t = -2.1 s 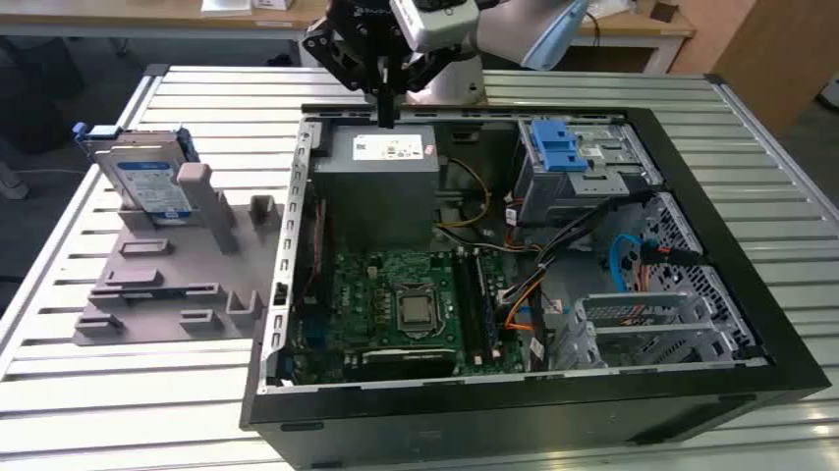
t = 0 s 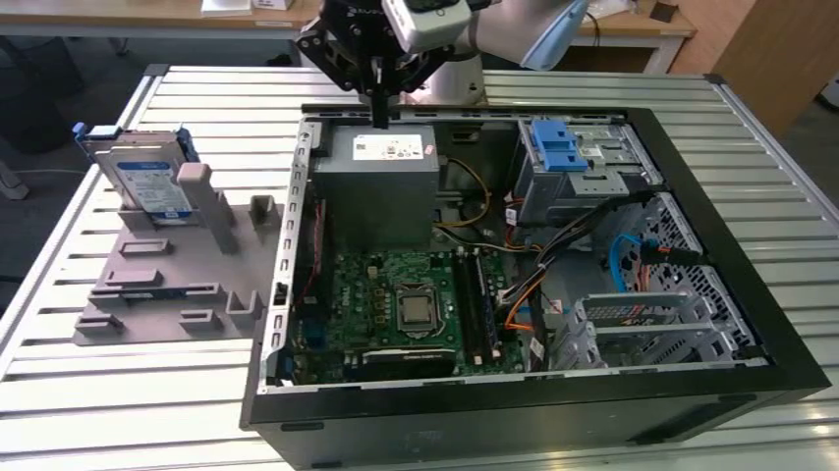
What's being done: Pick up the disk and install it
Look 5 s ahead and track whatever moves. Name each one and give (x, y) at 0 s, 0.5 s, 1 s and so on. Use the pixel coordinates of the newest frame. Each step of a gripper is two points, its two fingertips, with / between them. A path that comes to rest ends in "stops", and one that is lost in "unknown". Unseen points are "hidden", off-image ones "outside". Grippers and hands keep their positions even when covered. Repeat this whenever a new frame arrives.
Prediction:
gripper: (386, 125)/(385, 125) (384, 126)/(383, 126) (381, 126)/(380, 126) (378, 126)/(377, 126) (375, 126)/(374, 126) (371, 126)/(370, 126) (365, 125)/(365, 125) (360, 124)/(359, 124) (355, 123)/(354, 123) (350, 122)/(349, 122) (345, 122)/(344, 122)

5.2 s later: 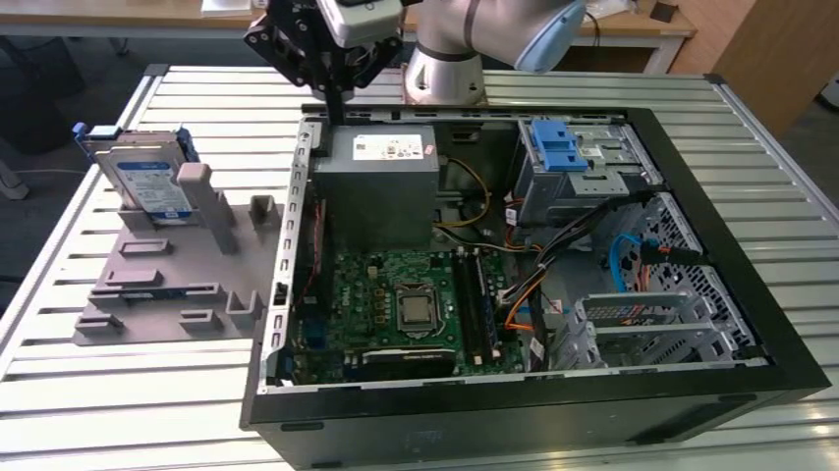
gripper: (343, 121)/(343, 121) (338, 121)/(338, 121) (333, 120)/(332, 120) (327, 120)/(327, 120) (322, 120)/(322, 119) (317, 119)/(317, 119) (313, 119)/(312, 119) (309, 118)/(308, 118) (304, 118)/(304, 118) (299, 117)/(299, 117) (294, 117)/(293, 117)

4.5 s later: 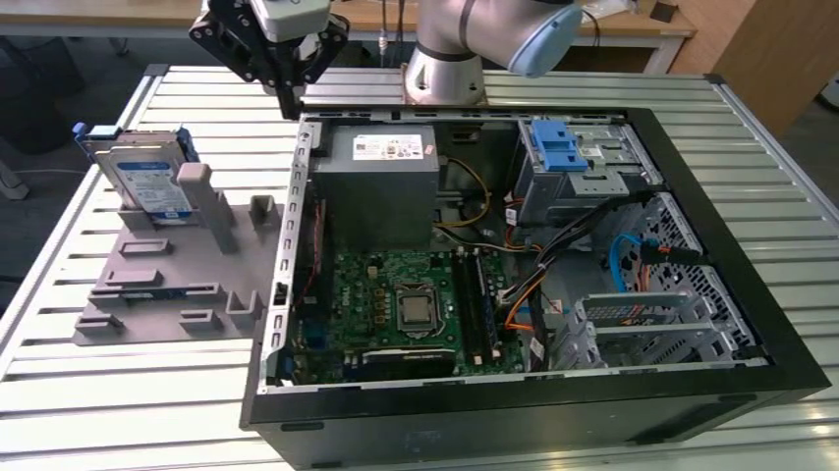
gripper: (299, 117)/(299, 117) (294, 117)/(293, 117) (288, 116)/(287, 116) (282, 115)/(281, 115) (276, 115)/(275, 115) (270, 114)/(270, 114) (264, 113)/(264, 113) (258, 112)/(258, 112) (252, 110)/(252, 110) (247, 109)/(246, 109) (241, 108)/(240, 108)

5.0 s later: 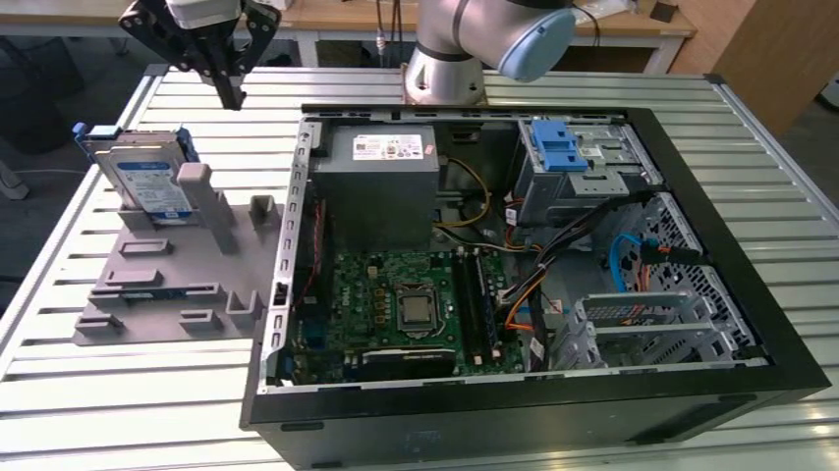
gripper: (241, 108)/(240, 108) (235, 107)/(235, 107) (229, 106)/(229, 106) (218, 105)/(218, 105) (208, 104)/(207, 104) (197, 102)/(197, 102) (190, 100)/(190, 100) (184, 99)/(183, 99) (176, 98)/(176, 98) (169, 97)/(169, 97) (161, 96)/(160, 96)

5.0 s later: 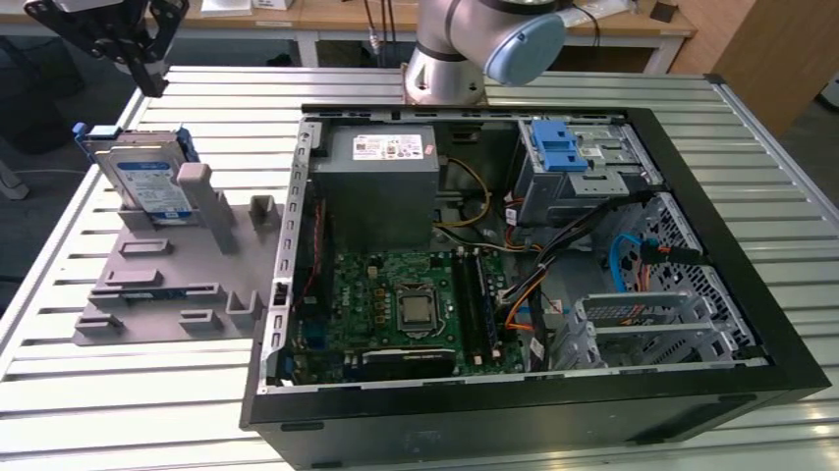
gripper: (161, 96)/(160, 96) (153, 95)/(152, 95) (145, 94)/(144, 94) (137, 93)/(136, 93) (129, 92)/(128, 92) (120, 91)/(119, 91) (112, 90)/(111, 90) (103, 88)/(102, 88) (101, 90)/(101, 90) (98, 95)/(97, 95) (92, 98)/(92, 98)

